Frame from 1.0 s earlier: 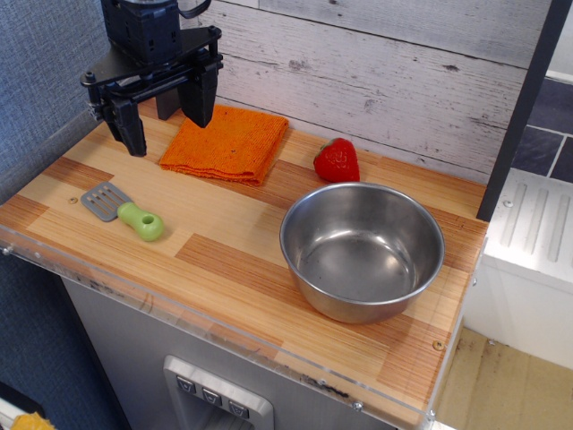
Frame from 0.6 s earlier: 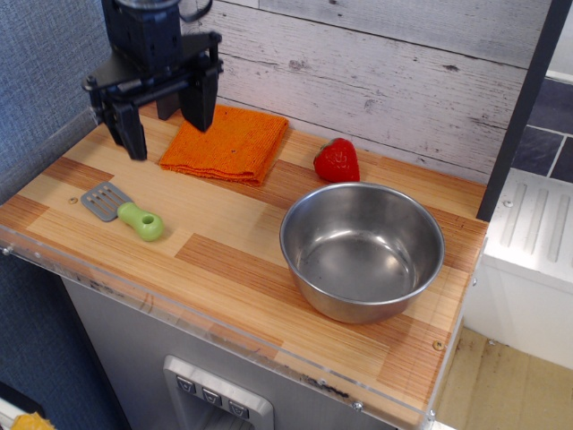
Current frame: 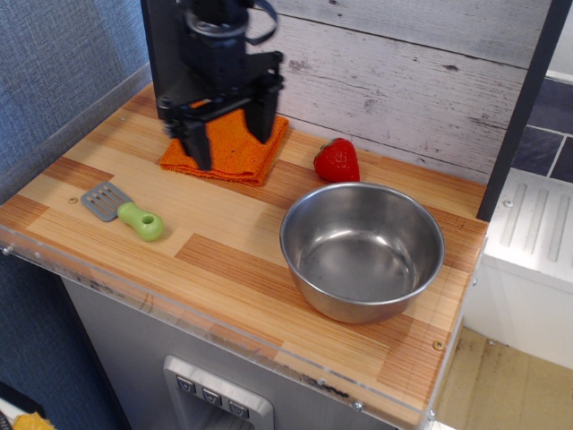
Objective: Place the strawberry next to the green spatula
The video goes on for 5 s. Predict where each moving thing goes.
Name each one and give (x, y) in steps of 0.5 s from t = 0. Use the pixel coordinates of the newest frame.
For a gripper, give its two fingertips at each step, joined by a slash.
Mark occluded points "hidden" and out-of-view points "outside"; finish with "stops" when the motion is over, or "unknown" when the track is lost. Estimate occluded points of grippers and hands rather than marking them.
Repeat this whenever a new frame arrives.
red strawberry: (338, 161) (338, 161) (338, 161) (337, 162) (335, 166) (329, 150) (324, 133) (286, 149) (247, 164) (213, 215) (203, 239)
black robot gripper: (205, 169)/(263, 142) (254, 173)/(308, 142) (288, 171)/(336, 140) (315, 180)/(362, 147) (312, 192)/(358, 168) (306, 176)/(354, 154) (299, 159)/(350, 140) (258, 176)/(313, 156) (218, 192)/(277, 173) (184, 241)/(243, 221) (175, 264)/(233, 245)

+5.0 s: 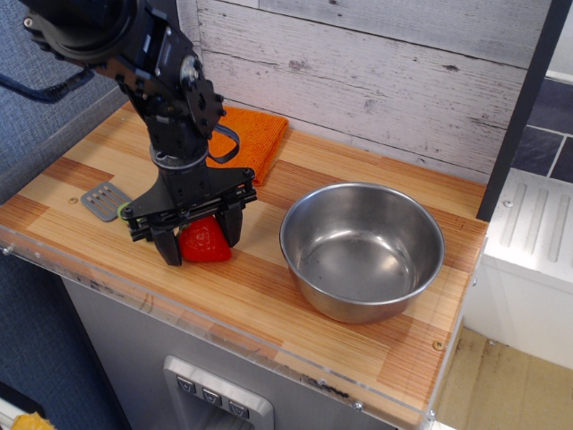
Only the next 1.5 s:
black robot gripper: (175, 264)/(233, 245) (169, 265)/(235, 244) (180, 231)/(248, 209) (179, 170)/(255, 147)

